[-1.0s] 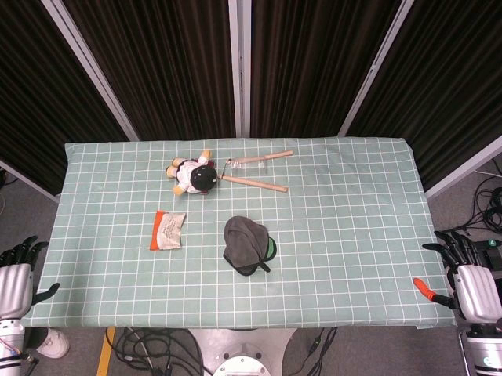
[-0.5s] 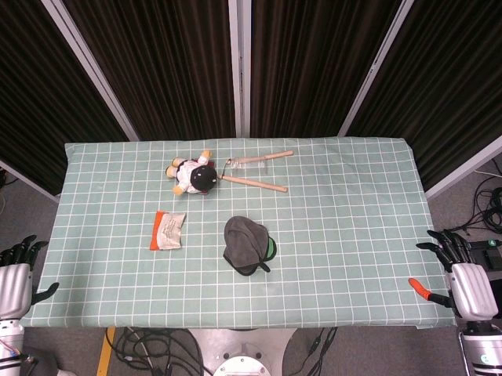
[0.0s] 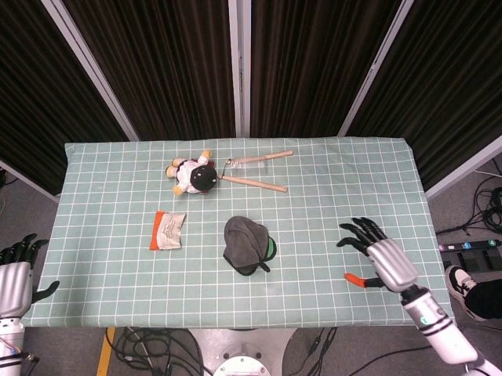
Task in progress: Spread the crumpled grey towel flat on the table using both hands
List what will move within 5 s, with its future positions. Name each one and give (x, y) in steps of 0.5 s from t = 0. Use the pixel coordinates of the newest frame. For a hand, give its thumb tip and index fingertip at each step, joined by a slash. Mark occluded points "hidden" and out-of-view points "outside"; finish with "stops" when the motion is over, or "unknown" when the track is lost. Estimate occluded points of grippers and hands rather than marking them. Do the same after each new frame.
grey towel with green underside: (249, 245) (249, 245) (248, 245) (248, 245) (246, 244) (244, 240) (241, 233) (230, 222) (224, 219) (225, 220) (228, 223)
left robot hand: (59, 282)/(48, 241) (58, 282)/(48, 241) (56, 282)/(44, 241) (54, 281)/(43, 240) (60, 276)/(49, 235) (88, 255)/(78, 215) (139, 237)/(133, 203) (174, 235)/(170, 204) (189, 238)/(187, 213) (196, 236)/(191, 224) (192, 234)/(188, 229)
right robot hand: (345, 276)/(337, 245) (282, 278)/(269, 247) (265, 274)/(250, 253) (250, 261)/(241, 248) (244, 252)/(240, 244) (240, 223)/(239, 217) (232, 201)/(230, 196) (222, 191)/(220, 185) (215, 192)/(214, 186) (218, 195)/(216, 189) (236, 201)/(237, 194)

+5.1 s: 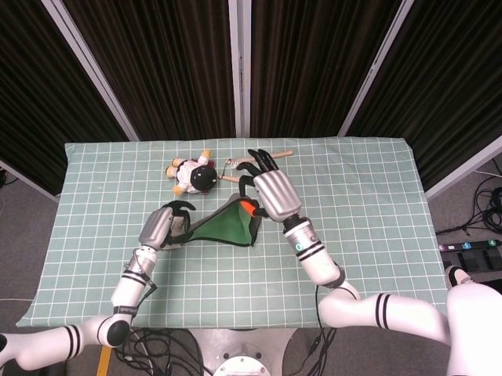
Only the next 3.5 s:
grey towel with green underside: (228, 224) (232, 208) (230, 192) (238, 224) (242, 234) (244, 250) (244, 258) (244, 258)
left robot hand: (191, 233)/(187, 230) (181, 204)/(177, 200) (176, 197)/(170, 193) (195, 242)/(189, 237) (202, 262)/(197, 258) (196, 284)/(218, 250) (166, 257)/(175, 220) (114, 249)/(112, 212)
right robot hand: (241, 202)/(242, 195) (261, 187)/(263, 181) (267, 182)/(269, 175) (278, 222)/(278, 216) (284, 240)/(285, 235) (280, 268)/(275, 235) (309, 246)/(304, 213) (368, 241)/(370, 211)

